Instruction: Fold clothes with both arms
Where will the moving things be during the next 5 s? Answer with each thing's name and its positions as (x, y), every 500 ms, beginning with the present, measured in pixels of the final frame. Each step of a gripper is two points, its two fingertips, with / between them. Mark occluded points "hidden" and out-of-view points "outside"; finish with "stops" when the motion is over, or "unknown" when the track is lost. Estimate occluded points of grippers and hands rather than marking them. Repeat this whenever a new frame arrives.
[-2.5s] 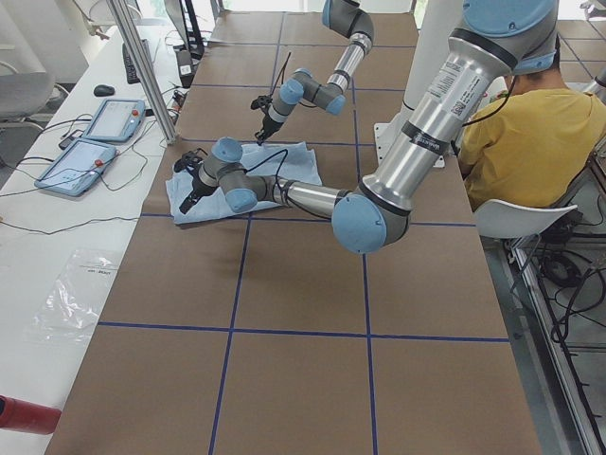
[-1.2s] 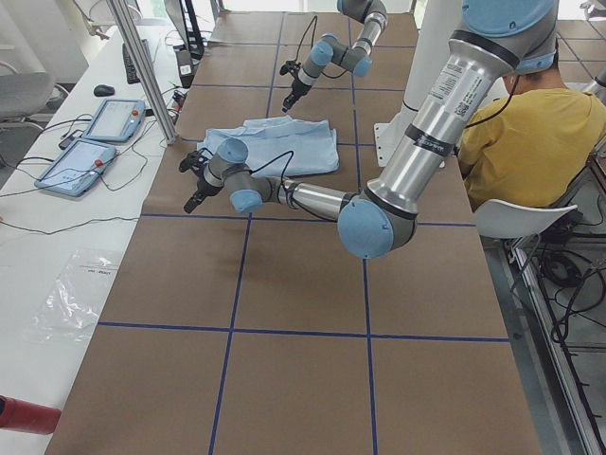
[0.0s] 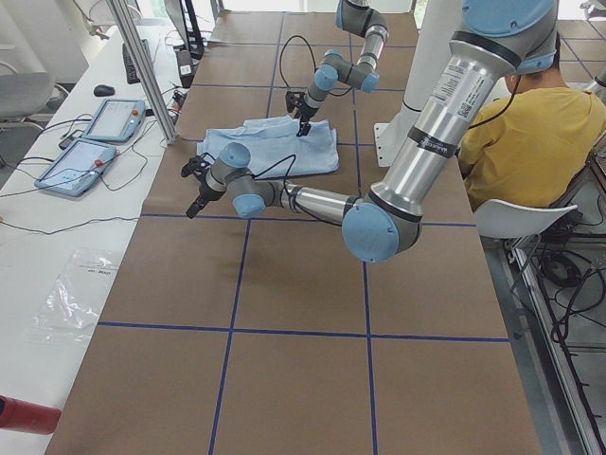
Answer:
robot's left gripper: (190, 216)/(206, 201) (191, 217)/(206, 202) (191, 217)/(206, 202) (191, 215)/(207, 200) (201, 207)/(215, 190) (262, 178)/(269, 157) (315, 169)/(317, 150) (324, 174)/(325, 157) (326, 173)/(327, 161) (329, 172)/(330, 162) (328, 168)/(328, 168)
robot's right gripper: (298, 136)/(296, 120) (299, 135)/(296, 117) (297, 131)/(293, 114) (294, 108)/(290, 91) (299, 101)/(296, 86) (298, 99)/(300, 91) (300, 99)/(302, 91) (301, 100)/(303, 92) (302, 101)/(304, 93) (303, 102)/(305, 93) (309, 108)/(315, 101)

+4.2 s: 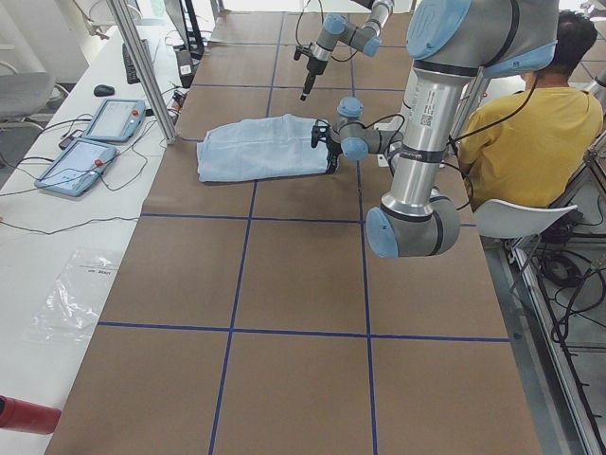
light blue shirt: (268, 149) (268, 149) (268, 149) (268, 149) (268, 149) (268, 149) (268, 149) (268, 149) (268, 147) (278, 145) (292, 145)
robot's left gripper: (328, 173)/(329, 161) (329, 171)/(330, 164) (328, 167)/(328, 167) (328, 165)/(328, 165) (328, 164)/(328, 163) (328, 163)/(328, 163) (328, 163)/(328, 163) (328, 162)/(328, 162) (329, 159)/(329, 159) (338, 138)/(338, 138) (355, 116)/(355, 116)
robot's right gripper: (302, 101)/(304, 93) (303, 102)/(306, 94) (314, 112)/(320, 106) (327, 125)/(335, 120) (326, 133)/(336, 128) (326, 135)/(336, 130) (328, 136)/(332, 134) (327, 136)/(328, 135) (324, 131)/(324, 131) (335, 109)/(335, 109) (343, 96)/(344, 96)

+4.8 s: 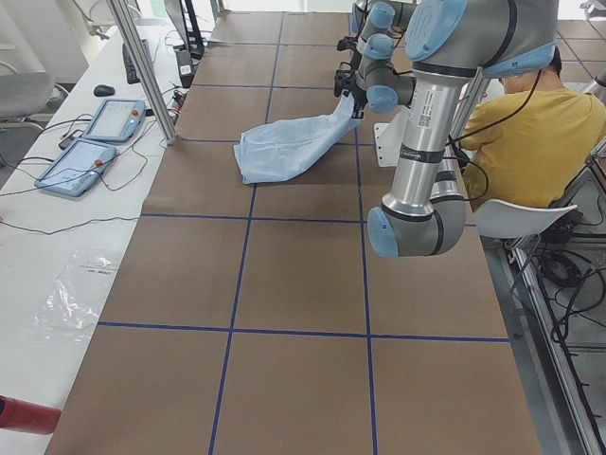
light blue shirt: (294, 144) (289, 148) (284, 152) (278, 155) (273, 157) stops
robot's left gripper: (353, 119)/(353, 119) (340, 124)/(340, 124) (290, 141)/(290, 141) (249, 158)/(249, 158) (238, 173)/(238, 171) (234, 173)/(240, 160) (239, 180)/(246, 164) (232, 187)/(240, 172) (206, 193)/(215, 179) (199, 183)/(212, 169) (211, 181)/(231, 167)
robot's right gripper: (345, 97)/(345, 97) (326, 102)/(326, 101) (289, 115)/(289, 115) (260, 125)/(260, 125) (247, 131)/(247, 131) (235, 126)/(245, 120) (236, 116)/(247, 108) (236, 115)/(247, 106) (235, 113)/(245, 105) (238, 96)/(246, 86) (257, 44)/(258, 33)

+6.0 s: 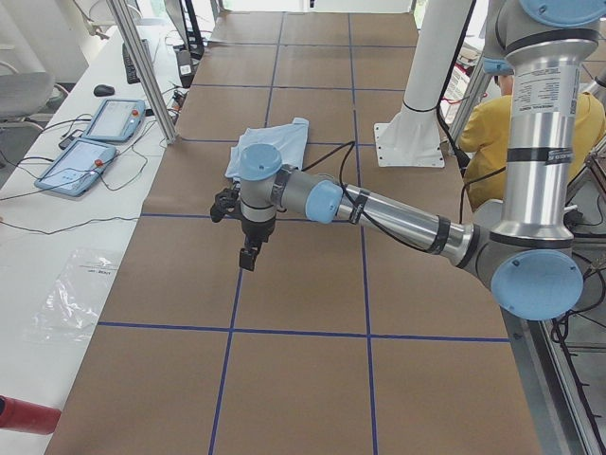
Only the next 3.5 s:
robot's left gripper: (252, 270)/(265, 244) (281, 293)/(290, 263) (290, 308)/(299, 276) (287, 320)/(296, 288) stops

